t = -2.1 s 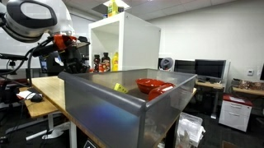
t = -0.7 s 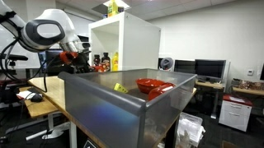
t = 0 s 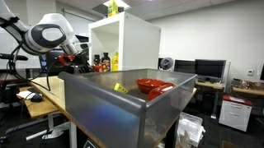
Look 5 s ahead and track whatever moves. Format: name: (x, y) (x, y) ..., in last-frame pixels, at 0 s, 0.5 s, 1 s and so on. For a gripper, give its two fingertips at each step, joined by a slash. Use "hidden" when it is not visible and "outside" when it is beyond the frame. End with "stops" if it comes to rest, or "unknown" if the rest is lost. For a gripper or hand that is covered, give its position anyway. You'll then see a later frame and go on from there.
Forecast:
clear container with red lid: (96, 74) (96, 74) (95, 74) (96, 74) (96, 74) (97, 73) (99, 73) (99, 73) (99, 73) (98, 71) (96, 68)
gripper: (94, 83)/(93, 83) (95, 81)/(91, 81) (90, 81)/(81, 81) (95, 72)/(85, 73) (96, 75)/(85, 76) (98, 77)/(88, 78) (101, 79)/(91, 81) (101, 79)/(92, 80) (99, 79)/(91, 80) (98, 79)/(90, 79) (96, 74)/(89, 75)

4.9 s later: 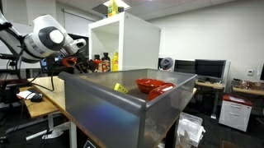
clear container with red lid: (96, 68) (96, 65) (99, 63) (103, 64) (107, 64) (109, 65) (110, 66) stops
gripper: (97, 75)/(89, 75) (96, 71)/(89, 72) (100, 68)/(92, 69) (103, 69)/(96, 70) (109, 70)/(102, 71) (112, 70)/(106, 71) (113, 72)/(106, 72) (113, 72)/(106, 73) (113, 71)/(104, 72) (113, 70)/(104, 70) (110, 71)/(101, 72)

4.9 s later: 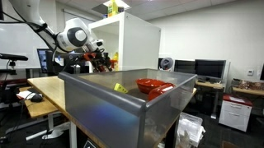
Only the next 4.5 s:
gripper: (111, 71)/(102, 72) (106, 70)/(97, 71) (101, 69)/(91, 70) (93, 67)/(83, 68) (91, 63)/(80, 64) (86, 60)/(75, 62) (84, 57)/(75, 59) (85, 54)/(76, 56) (82, 49)/(74, 51) (81, 49)/(72, 50)

